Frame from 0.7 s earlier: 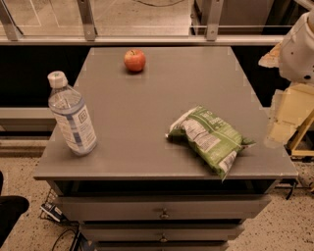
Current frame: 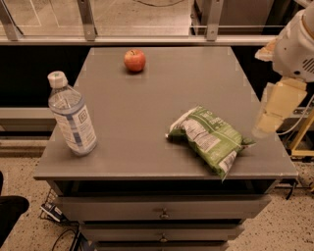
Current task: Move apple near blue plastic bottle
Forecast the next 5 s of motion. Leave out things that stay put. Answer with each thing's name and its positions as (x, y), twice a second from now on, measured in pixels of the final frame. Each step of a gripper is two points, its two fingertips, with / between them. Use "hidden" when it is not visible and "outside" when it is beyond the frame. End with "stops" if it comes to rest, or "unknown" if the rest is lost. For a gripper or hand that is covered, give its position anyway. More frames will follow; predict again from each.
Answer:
robot gripper with yellow fingers: (258, 133)/(256, 56) (226, 110)/(239, 47) (195, 87)/(222, 38) (177, 77)/(211, 36) (176, 72)/(212, 30) (161, 75)/(195, 38) (146, 78)/(177, 45) (133, 79)/(163, 49) (126, 75)/(155, 47) (123, 69)/(148, 47) (124, 64)/(136, 52)

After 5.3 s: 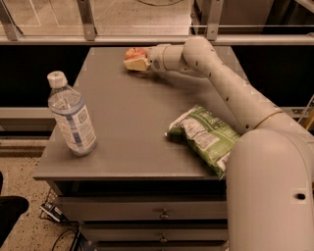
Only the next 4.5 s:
red apple: (136, 58) (135, 58) (133, 58) (138, 50) (142, 56) (144, 70) (138, 95) (126, 114) (120, 122) (120, 122)
green chip bag: (208, 139) (207, 139) (206, 138) (206, 138) (206, 138) (206, 138) (206, 139) (206, 144) stops
robot gripper with yellow fingers: (125, 63)/(133, 53) (124, 63)/(132, 53) (122, 63)/(130, 53) (127, 56)/(135, 45) (130, 63)/(139, 50) (132, 78)/(141, 62) (125, 103)/(133, 85) (114, 126)/(122, 103) (109, 135)/(116, 110) (109, 135)/(116, 110)

